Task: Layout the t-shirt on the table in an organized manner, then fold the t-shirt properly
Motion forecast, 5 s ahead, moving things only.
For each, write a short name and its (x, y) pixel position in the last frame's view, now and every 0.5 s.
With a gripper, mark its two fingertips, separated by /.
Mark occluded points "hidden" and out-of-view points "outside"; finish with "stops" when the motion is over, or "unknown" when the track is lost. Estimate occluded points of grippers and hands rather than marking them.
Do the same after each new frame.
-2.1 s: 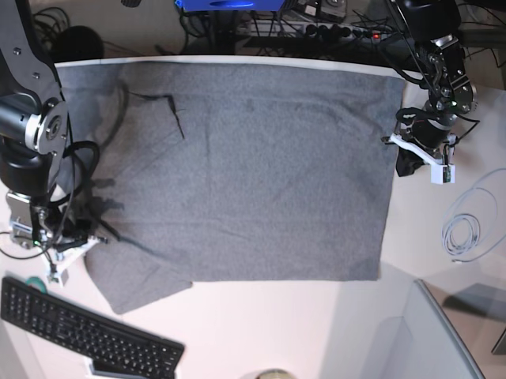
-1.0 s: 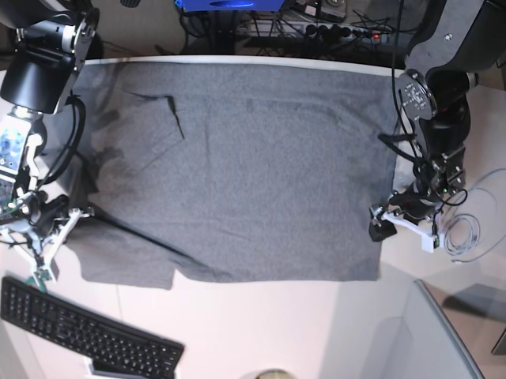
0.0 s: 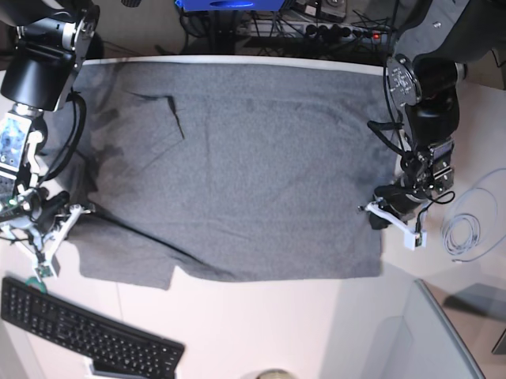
grey t-shirt: (225, 171) (224, 161) (222, 157) (222, 157) (222, 157) (221, 157) (221, 162) (219, 174) (216, 176) (215, 172) (209, 158)
robot's left gripper: (375, 225)/(374, 225) (392, 193)/(391, 193) (389, 170)/(387, 170) (439, 186)/(411, 192) (402, 207)/(379, 218) (392, 215)/(390, 216) (387, 258)/(386, 259) (375, 292)/(373, 293) (386, 303)/(384, 304) (385, 265)/(383, 265) (390, 219)/(388, 219)
robot's right gripper: (64, 240)/(64, 240) (65, 239)/(65, 240) (69, 239)/(69, 239) (74, 231)/(73, 231) (72, 232)/(72, 232) (73, 237)/(72, 237) (71, 262)/(71, 262) (58, 278)/(58, 278) (55, 275)/(55, 275) (45, 271)/(45, 271) (47, 247)/(47, 247)

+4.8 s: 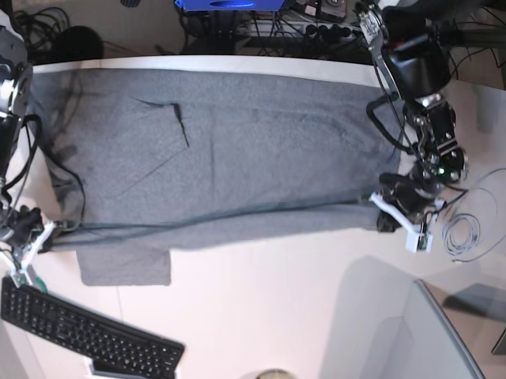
grey t-shirt: (210, 162) (209, 152) (209, 152) (209, 152) (209, 152) (209, 152) (209, 152) (207, 152) stops
robot's left gripper: (384, 232)/(383, 232) (392, 192)/(390, 192) (385, 182)/(383, 182) (388, 180)/(387, 180) stops
robot's right gripper: (46, 255)/(46, 255) (55, 236)/(55, 236) (74, 218)/(54, 226) (76, 193)/(57, 204) (82, 187)/(62, 197) (90, 187)/(71, 197) (78, 195)/(77, 195) (46, 200)/(45, 201) (27, 196)/(25, 196) (60, 252)/(37, 256) (87, 270)/(64, 269)

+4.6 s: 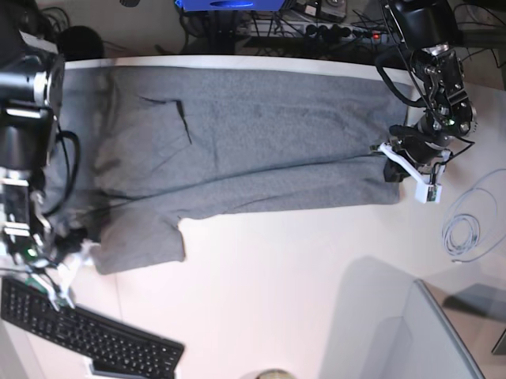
grey t-shirt: (205, 150) (205, 150) (205, 150) (205, 150) (204, 150) (205, 147) (209, 142) (210, 140) (210, 140) (208, 141) (213, 156)
robot's left gripper: (390, 179)/(389, 179) (391, 179)/(389, 179) (391, 179)/(389, 179) (391, 179)/(389, 179) (392, 183)/(390, 183) (402, 192)/(400, 191) (404, 191)/(402, 191) (403, 185)/(402, 185) (403, 185)/(401, 185) (404, 194)/(403, 193) (410, 242)/(409, 242)
robot's right gripper: (83, 261)/(60, 264) (85, 263)/(62, 262) (81, 246)/(59, 244) (68, 256)/(68, 256) (68, 256)/(67, 256) (48, 228)/(48, 228) (65, 165)/(52, 167) (78, 201)/(58, 205) (74, 186)/(55, 189) (48, 221)/(47, 221) (46, 260)/(45, 260)

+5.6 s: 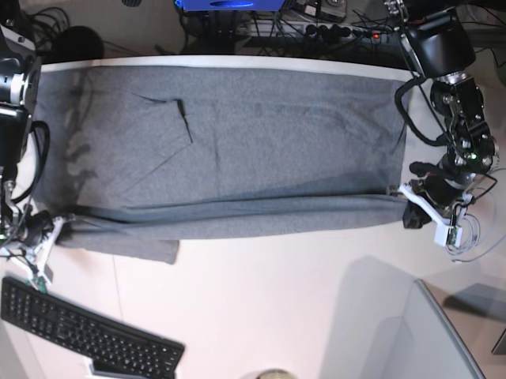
grey t-shirt: (210, 155) (212, 142) (212, 137) stops
robot's left gripper: (411, 226)/(410, 226) (413, 192)/(411, 192) (413, 187)/(411, 186) (410, 176)/(408, 175) (405, 165)/(403, 165) (401, 158)/(399, 158) (401, 158)/(399, 158) (403, 164)/(401, 164) (403, 167)/(401, 167) (481, 179)/(450, 184) (471, 137)/(441, 144)
robot's right gripper: (56, 244)/(55, 244) (55, 193)/(54, 193) (56, 184)/(55, 185) (56, 177)/(55, 177) (62, 175)/(61, 176) (64, 175)/(63, 176) (64, 173)/(63, 173) (63, 186)/(62, 187) (75, 173)/(50, 185) (47, 214)/(18, 223) (103, 240)/(78, 239)

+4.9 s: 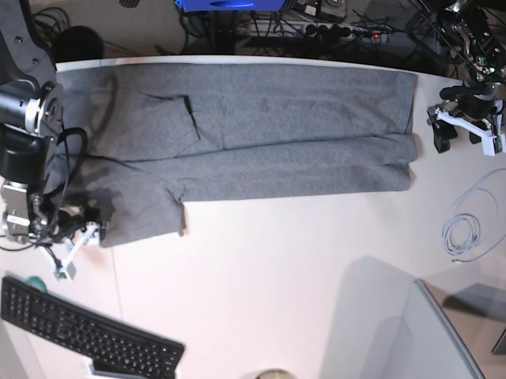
robot's left gripper: (471, 141)/(442, 149) (470, 135)/(441, 142) (470, 130)/(440, 137) (461, 129)/(433, 137) (462, 129)/(434, 137) (453, 135)/(424, 138) (460, 106)/(440, 107) (433, 103)/(433, 103) (412, 116)/(412, 116) (423, 162)/(423, 162) (425, 164)/(411, 166)
robot's right gripper: (102, 240)/(76, 240) (115, 234)/(91, 234) (92, 230)/(91, 230) (89, 198)/(88, 199) (111, 146)/(110, 146) (93, 142)/(64, 145) (99, 130)/(69, 138) (157, 137)/(127, 153) (241, 146)/(215, 172) (214, 142)/(186, 165) (211, 138)/(184, 161)

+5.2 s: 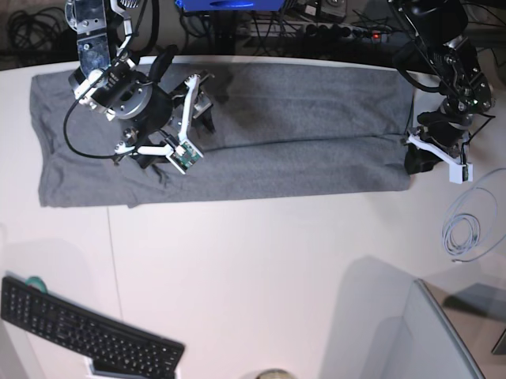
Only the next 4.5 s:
robot's left gripper: (419, 169)/(409, 171) (415, 154)/(415, 154) (421, 131)/(421, 131) (431, 157)/(411, 158) (390, 160)/(388, 160) (396, 144)/(395, 144) (401, 142)/(399, 141) (399, 132)/(398, 131) (396, 118)/(395, 118) (403, 113)/(396, 112)
robot's right gripper: (211, 138)/(184, 161) (211, 138)/(184, 161) (213, 138)/(186, 161) (214, 131)/(187, 154) (214, 133)/(187, 155) (214, 137)/(187, 159) (214, 138)/(188, 160) (200, 167)/(173, 183) (187, 172)/(162, 185) (187, 172)/(161, 185)

